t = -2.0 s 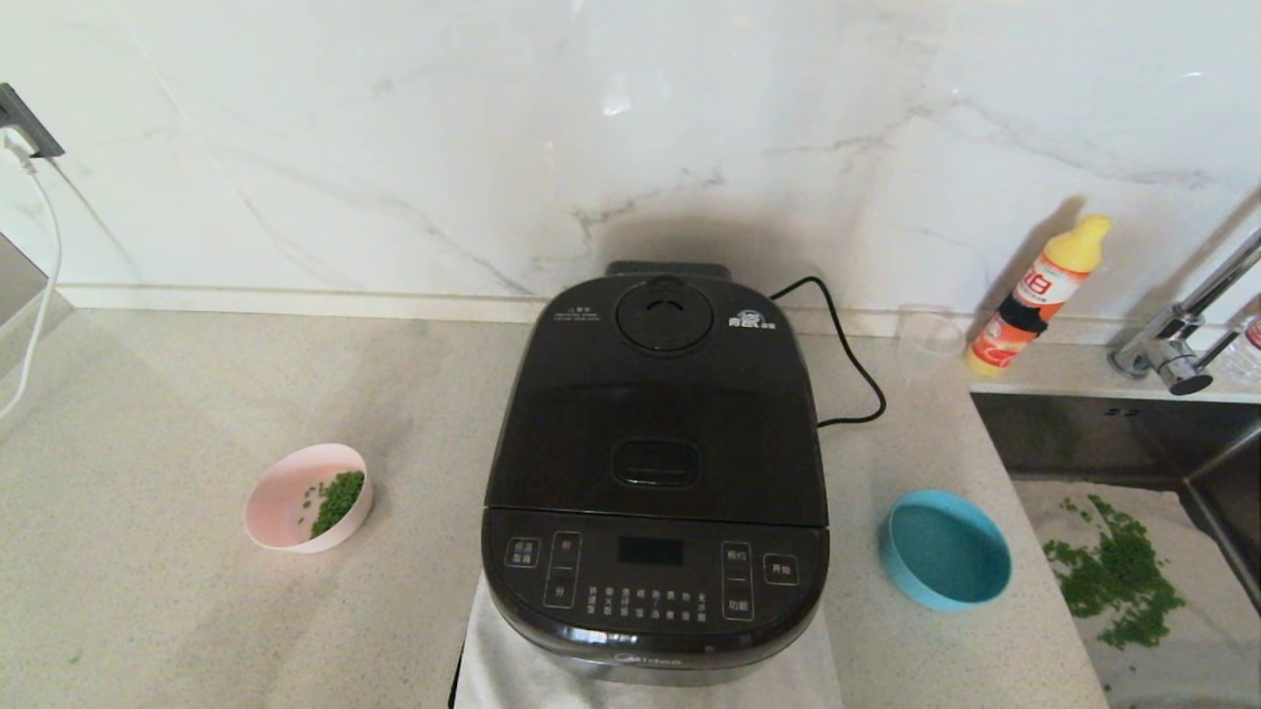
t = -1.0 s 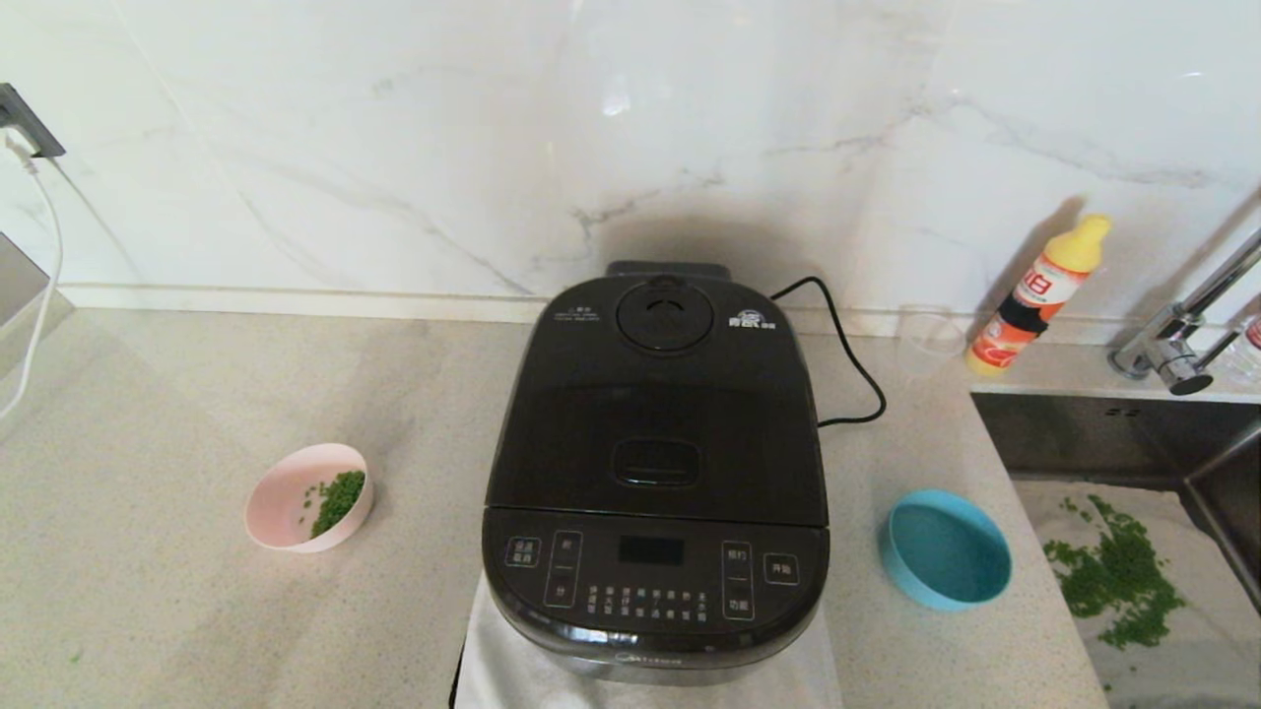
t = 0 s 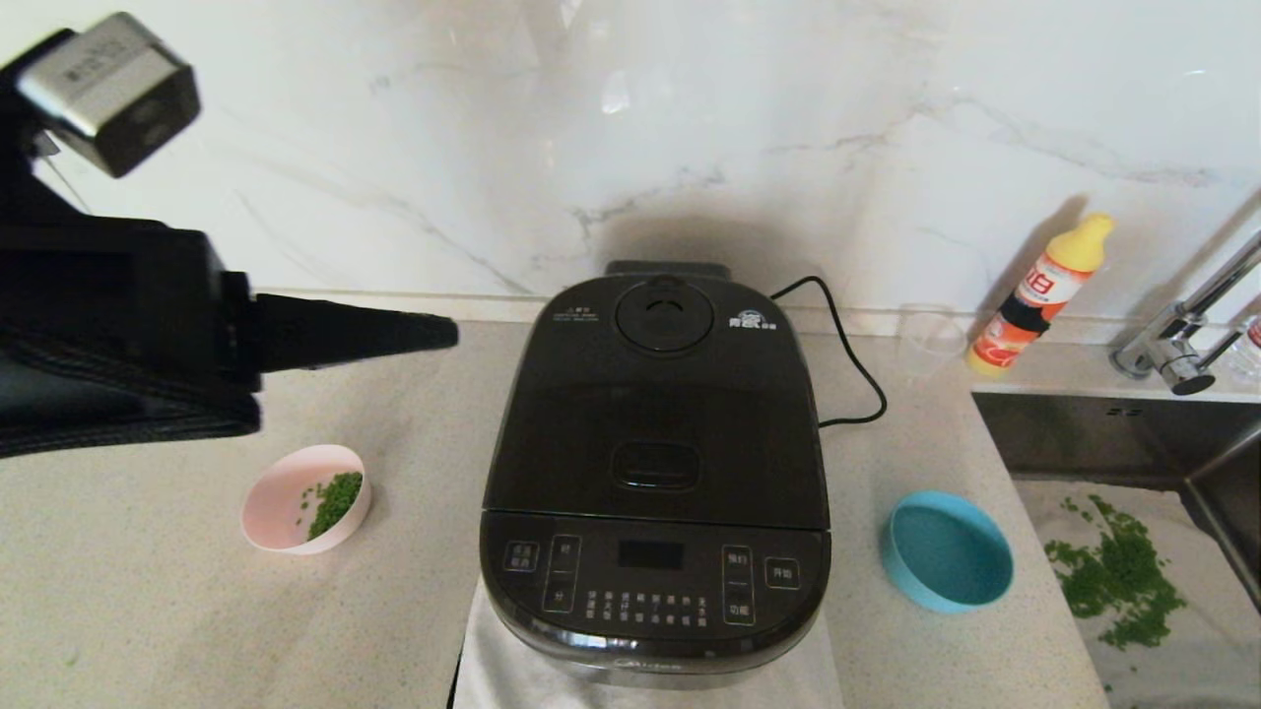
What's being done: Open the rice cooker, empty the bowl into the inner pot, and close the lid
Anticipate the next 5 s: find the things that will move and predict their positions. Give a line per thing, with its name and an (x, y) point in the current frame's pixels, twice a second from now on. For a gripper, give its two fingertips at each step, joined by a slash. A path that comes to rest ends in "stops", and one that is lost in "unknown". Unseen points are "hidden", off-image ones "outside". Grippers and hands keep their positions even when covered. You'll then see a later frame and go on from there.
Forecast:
black rice cooker lid: (658, 400) (658, 400) (658, 400) (659, 395) (660, 389) (664, 335) (667, 277) (669, 232) (672, 187) stops
left gripper: (455, 327)/(455, 339) (594, 423)/(594, 433) (653, 459)/(653, 468) (673, 452)/(673, 462) (688, 440)/(688, 450) (635, 290)/(635, 301) (580, 245)/(580, 258) (543, 336)/(543, 349) (507, 427)/(507, 441) (621, 343)/(621, 355) (661, 282)/(661, 293)

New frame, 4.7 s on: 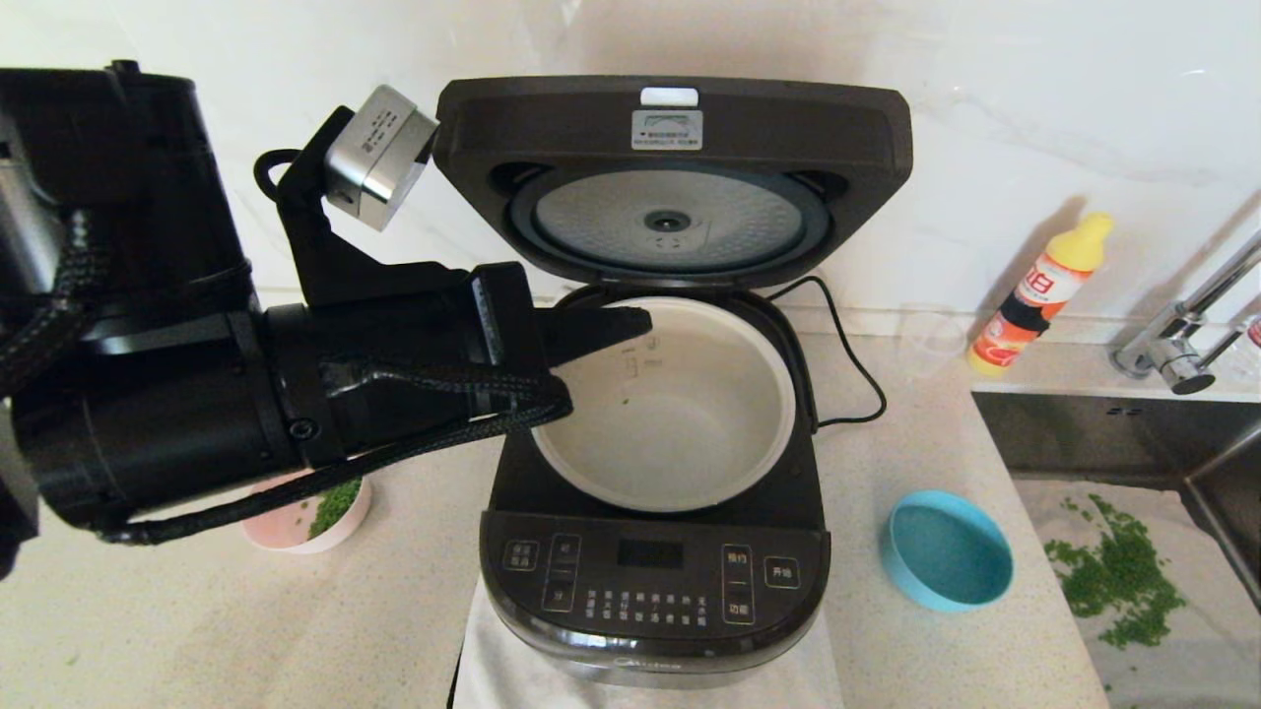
black rice cooker lid: (672, 181) (672, 176) (672, 171) (672, 159) stops
left gripper: (648, 315)/(648, 327) (668, 266)/(668, 277) (688, 217)/(688, 226) (691, 190)/(691, 200) (696, 169)/(696, 179) (641, 239)/(641, 249) (430, 330)/(430, 341) (210, 445)/(206, 455) (191, 488)/(166, 505) (226, 504)/(190, 526) (266, 517)/(223, 541)

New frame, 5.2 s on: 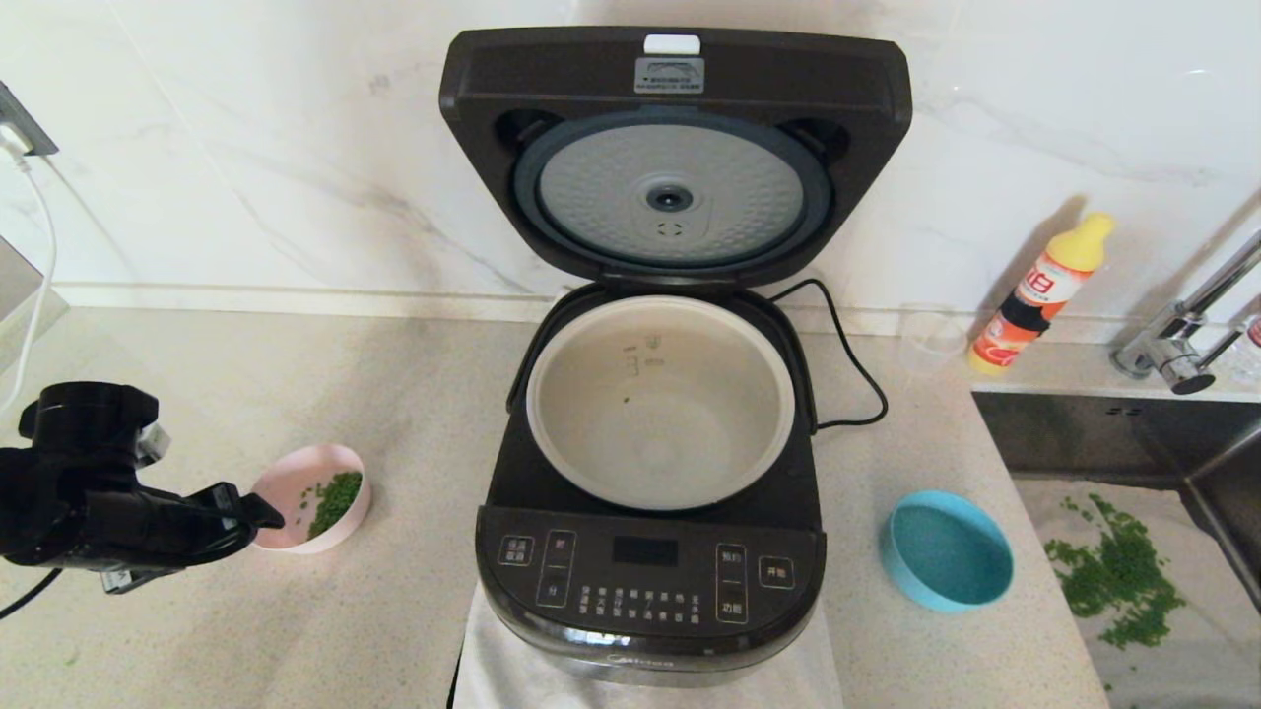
pink bowl: (307, 498) (307, 498) (304, 500) (295, 479) (307, 391) (383, 305) (496, 307) (595, 281) (621, 298) (636, 310) (642, 305)
chopped green vegetables: (335, 502) (335, 502) (327, 507) (314, 489) (329, 402) (406, 320) (520, 329) (613, 305) (635, 322) (649, 333) (656, 327)
left gripper: (282, 522)/(236, 547) (280, 526)/(244, 545) (279, 529)/(251, 541) (269, 507)/(249, 515) (275, 419)/(259, 428) (351, 331)/(335, 339) (457, 325)/(443, 335) (553, 294)/(541, 303) (580, 313)/(568, 322) (599, 330)/(588, 338) (613, 333)/(601, 341)

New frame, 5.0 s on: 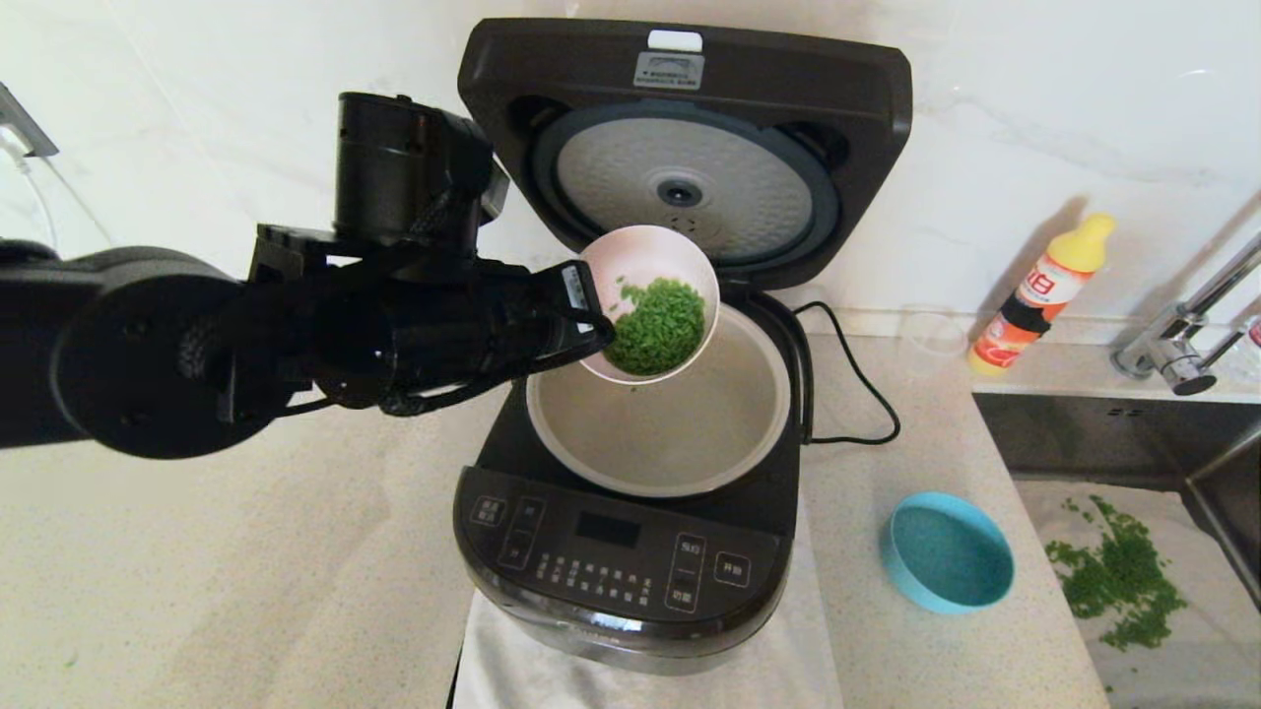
pink bowl: (642, 305) (655, 328) (660, 339) (657, 356) (645, 341) (635, 323) (631, 306) (627, 309) (622, 311) (612, 287) (605, 269)
chopped green vegetables: (656, 327) (668, 343) (672, 355) (669, 380) (655, 361) (645, 343) (640, 331) (632, 332) (623, 333) (608, 313) (597, 301)
left gripper: (613, 333)/(601, 341) (624, 369)/(612, 374) (627, 370)/(615, 374) (618, 330)/(606, 334) (604, 308)/(595, 312) (594, 284)/(587, 289) (593, 264)/(585, 269) (593, 265)/(584, 266) (592, 266)/(582, 264) (577, 244)/(567, 244) (565, 229)/(556, 229)

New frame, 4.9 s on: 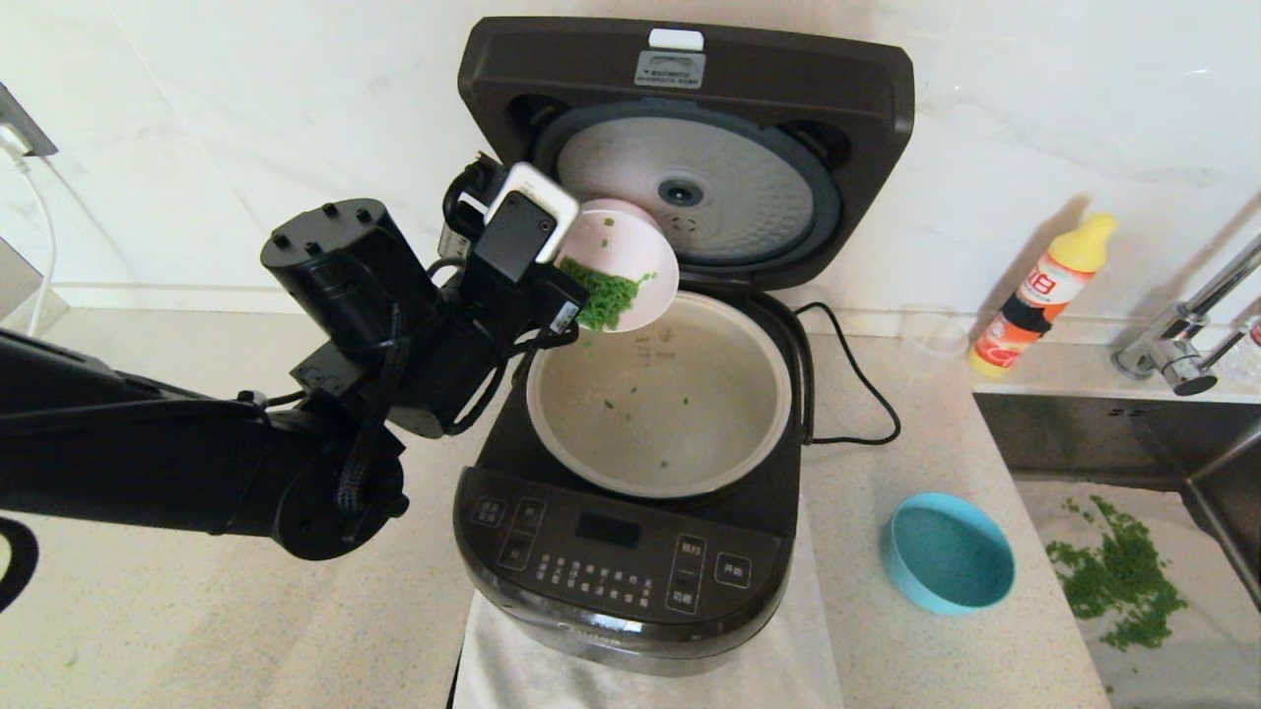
pink bowl: (605, 266) (604, 276) (603, 281) (616, 267) (618, 279) (613, 287) (603, 309) (597, 313) (577, 282) (588, 282) (597, 291)
chopped green vegetables: (597, 295) (598, 317) (600, 335) (616, 394) (624, 430) stops
left gripper: (565, 226)/(556, 226) (565, 236)/(556, 235) (565, 239)/(556, 237) (583, 225)/(573, 223) (593, 232)/(583, 229) (593, 238)/(583, 234) (597, 248)/(587, 244) (592, 254)/(582, 250) (569, 225)/(560, 221) (580, 228)/(571, 224) (596, 235)/(586, 231)

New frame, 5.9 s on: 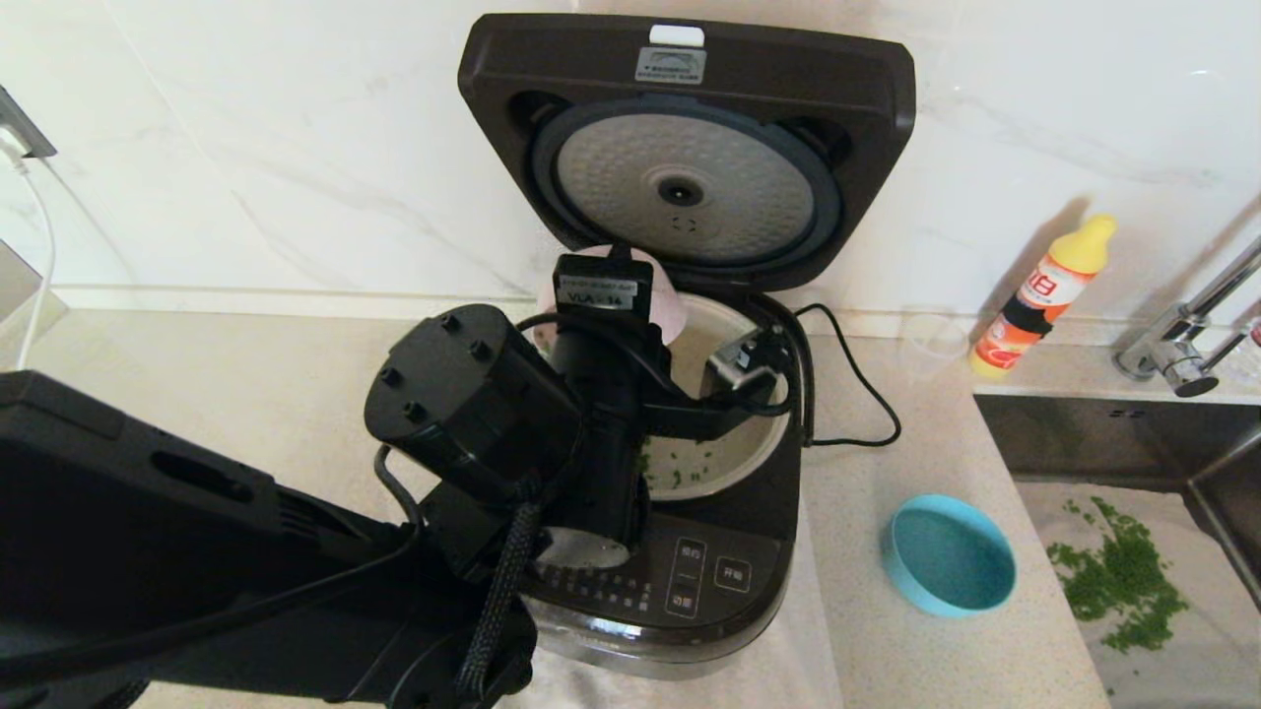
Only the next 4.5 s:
pink bowl: (613, 309) (586, 300) (525, 294) (452, 290) (377, 291) (345, 291) (303, 271) (196, 208) (150, 240) (140, 317)
left gripper: (625, 248)/(615, 244) (597, 241)/(587, 237) (524, 239)/(513, 235) (432, 237)/(420, 233) (340, 238)/(328, 234) (300, 238)/(289, 234) (250, 225)/(239, 223) (150, 193)/(136, 195) (96, 245)/(82, 251) (71, 333)/(57, 343)

